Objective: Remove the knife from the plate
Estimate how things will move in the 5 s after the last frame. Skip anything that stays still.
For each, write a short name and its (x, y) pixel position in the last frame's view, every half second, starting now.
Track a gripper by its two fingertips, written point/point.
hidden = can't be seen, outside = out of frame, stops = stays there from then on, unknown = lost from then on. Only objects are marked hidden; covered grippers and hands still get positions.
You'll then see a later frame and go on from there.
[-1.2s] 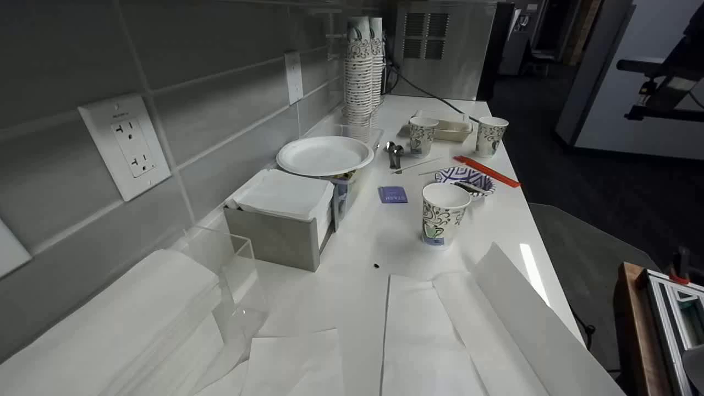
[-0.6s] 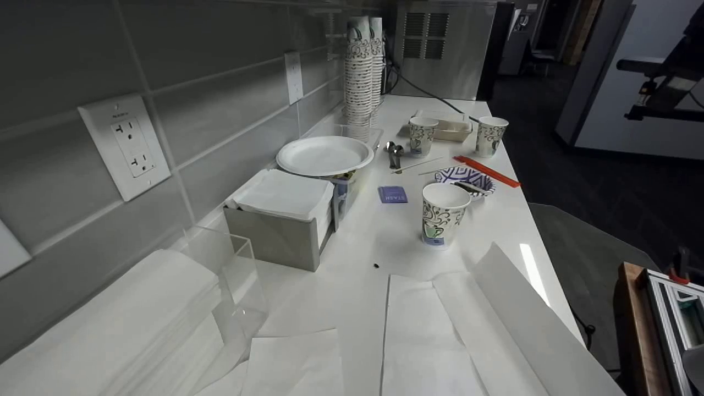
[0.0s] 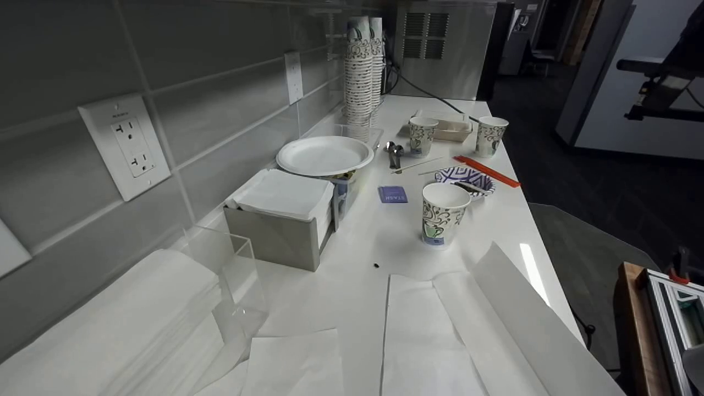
gripper: (660, 76)/(646, 106) (613, 103)/(587, 115) (552, 140)/(522, 146) (518, 153)/(488, 159) (510, 155)/(483, 160) (496, 166)/(471, 172) (488, 178)/(466, 182) (482, 186)/(471, 188) (482, 189)/(473, 191) (480, 191)/(476, 191) (483, 179)/(479, 180)

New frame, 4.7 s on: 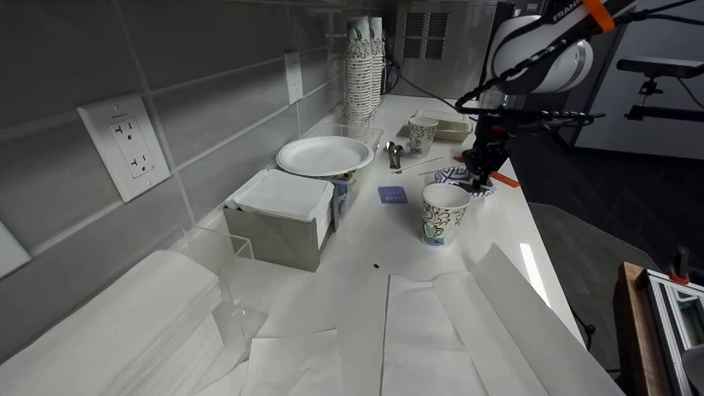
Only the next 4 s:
thin pale knife: (471, 186) (468, 166) (461, 175) (456, 188) (467, 215) (474, 224) stops
gripper: (480, 188)/(476, 188) (478, 169)/(475, 170) (455, 170)/(452, 172) (454, 197)/(452, 199) (466, 213)/(463, 215) (471, 212)/(463, 220) (479, 188)/(468, 206) (515, 171)/(509, 189) (560, 123)/(557, 141)

